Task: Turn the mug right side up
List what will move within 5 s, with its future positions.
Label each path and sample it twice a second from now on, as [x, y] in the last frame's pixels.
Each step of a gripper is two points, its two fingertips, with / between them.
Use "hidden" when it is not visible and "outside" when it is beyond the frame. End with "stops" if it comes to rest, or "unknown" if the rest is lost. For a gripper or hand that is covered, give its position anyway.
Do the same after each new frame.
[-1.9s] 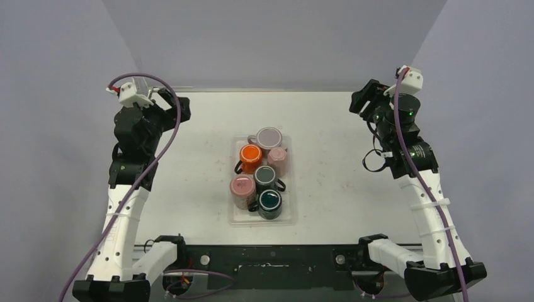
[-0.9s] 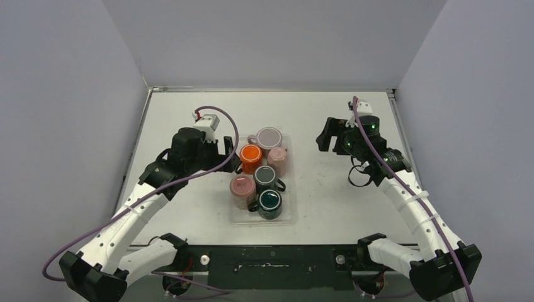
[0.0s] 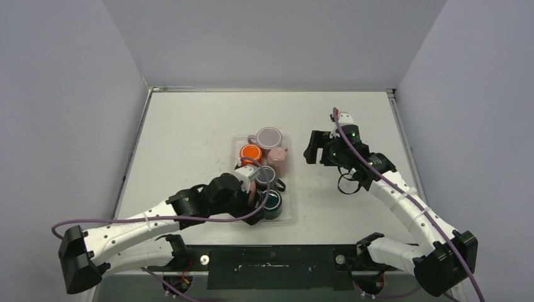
dark green mug: [270, 204] [270, 204] [272, 205] [274, 205] [276, 205] [281, 193] [275, 132] [273, 92] [277, 86] stops
robot's left gripper: [249, 205]/[265, 215] [252, 198]/[271, 212] [258, 202]/[273, 214] [262, 212]/[269, 218] [264, 211]/[266, 213] [271, 202]/[273, 204] [264, 141]/[267, 142] [270, 107]/[271, 107] [273, 104]/[274, 103] stops
robot's right gripper: [305, 154]/[327, 154] [308, 157]/[331, 159] [311, 159]/[334, 161] [312, 161]/[336, 163] [316, 160]/[339, 162] [320, 154]/[345, 158] [320, 119]/[342, 125] [276, 133]/[288, 131] [275, 120]/[279, 119] [275, 111]/[275, 111] [274, 106]/[274, 106]

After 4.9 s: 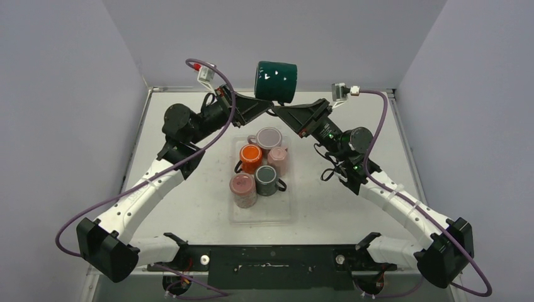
dark green mug: [276, 83] [277, 82] [298, 79] [334, 110] [348, 138] [345, 149] stops
robot's left gripper: [273, 102]/[273, 102] [269, 101]/[271, 103] [258, 102]/[265, 102] [233, 122]/[253, 119] [225, 144]/[247, 141] [228, 149]/[250, 146] [230, 147]/[253, 144] [255, 164]/[281, 164] [271, 175]/[294, 168] [276, 186]/[294, 177] [277, 187]/[287, 181]
robot's right gripper: [274, 107]/[274, 107] [278, 105]/[280, 104] [296, 100]/[300, 100] [344, 117]/[349, 119] [346, 149]/[350, 150] [341, 156]/[346, 157] [335, 156]/[357, 163] [333, 144]/[357, 151] [336, 158]/[358, 167] [343, 164]/[364, 174] [344, 165]/[365, 175]

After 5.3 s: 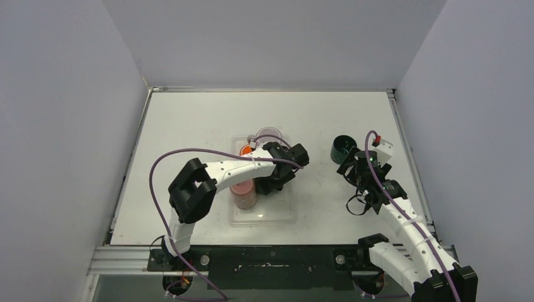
grey-green mug: [264, 179] [261, 178] [261, 178] [261, 178] [261, 177] [260, 177] [260, 176] [259, 175] [263, 174] [272, 156] [280, 115]
robot's left gripper: [267, 190]/[282, 181] [263, 188]/[273, 181] [269, 187]/[272, 185] [264, 191]/[270, 187] [263, 190]/[271, 186] [264, 187]/[268, 184] [263, 186]/[269, 183] [264, 185]/[267, 183] [266, 191]/[269, 190] [273, 187]/[276, 186] [279, 132]/[281, 131]
robot's right gripper: [344, 166]/[365, 176] [342, 167]/[364, 177] [342, 169]/[363, 178] [342, 169]/[363, 178] [342, 169]/[363, 178] [342, 169]/[363, 178] [342, 169]/[363, 178] [342, 169]/[363, 178] [342, 168]/[363, 178] [338, 159]/[359, 170] [323, 134]/[332, 142]

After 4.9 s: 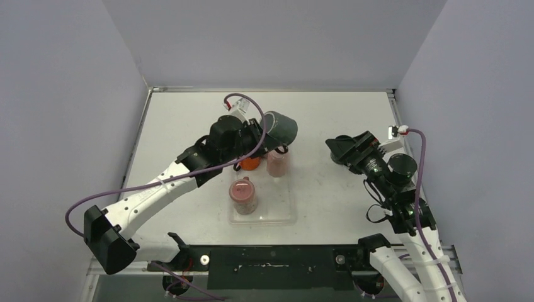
grey-green mug: [279, 129] [283, 86] [286, 85] [286, 84] [286, 85] [306, 87] [322, 92] [317, 116] [319, 138] [319, 149] [319, 149]
robot's left gripper: [277, 144]/[280, 143] [281, 104]/[282, 104] [283, 104]/[283, 103] [282, 103]/[283, 102] [280, 104]/[280, 104] [272, 108]/[280, 104] [248, 123]/[265, 113] [222, 138]/[244, 128] [218, 160]/[242, 154] [219, 175]/[243, 170] [218, 182]/[242, 177]
robot's right gripper: [327, 140]/[340, 150] [295, 119]/[298, 127] [299, 102]/[296, 108] [287, 107]/[285, 111] [284, 104]/[283, 106] [307, 99]/[309, 100] [316, 108]/[321, 109] [316, 127]/[321, 127] [320, 147]/[325, 146] [319, 160]/[324, 160] [308, 155]/[330, 153]

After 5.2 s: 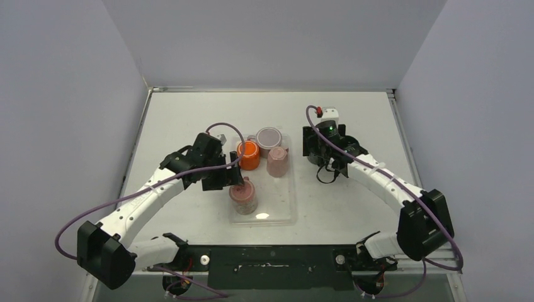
large pink patterned mug: [244, 197] [263, 195] [268, 193] [271, 191] [272, 188] [275, 185] [278, 183] [278, 183] [278, 183] [278, 186] [279, 189]
robot's left gripper: [223, 188]/[243, 184] [251, 195]/[262, 191] [247, 178]/[266, 176] [246, 173]/[265, 170] [254, 170]/[270, 168] [257, 176]/[271, 174] [256, 172]/[269, 172] [261, 157]/[266, 156] [264, 164]/[267, 164] [263, 174]/[267, 175] [256, 180]/[262, 181]
robot's right gripper: [307, 146]/[330, 145] [308, 150]/[332, 150] [302, 160]/[325, 159] [264, 196]/[288, 189] [259, 202]/[282, 194] [278, 182]/[300, 178] [280, 182]/[302, 177] [283, 180]/[304, 176] [282, 183]/[302, 179] stops

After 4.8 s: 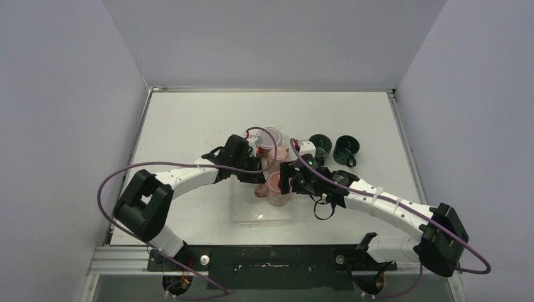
large pink patterned mug: [279, 189] [279, 189] [279, 188] [280, 187] [282, 186] [283, 186] [272, 185] [270, 151] [273, 112] [277, 87] [277, 87]
robot's left gripper: [261, 181]/[265, 182] [250, 178]/[262, 182] [258, 176]/[267, 188] [265, 182]/[268, 192] [267, 187]/[268, 193] [268, 187]/[269, 191] [258, 191]/[260, 194] [257, 162]/[260, 165] [265, 126]/[268, 128] [272, 105]/[273, 107] [271, 106]/[272, 108]
robot's right gripper: [280, 184]/[299, 181] [280, 177]/[300, 175] [291, 164]/[311, 165] [298, 165]/[318, 168] [300, 166]/[320, 169] [301, 165]/[321, 169] [302, 161]/[321, 165] [296, 150]/[314, 153] [289, 142]/[300, 142] [274, 134]/[278, 127] [276, 124]/[278, 116]

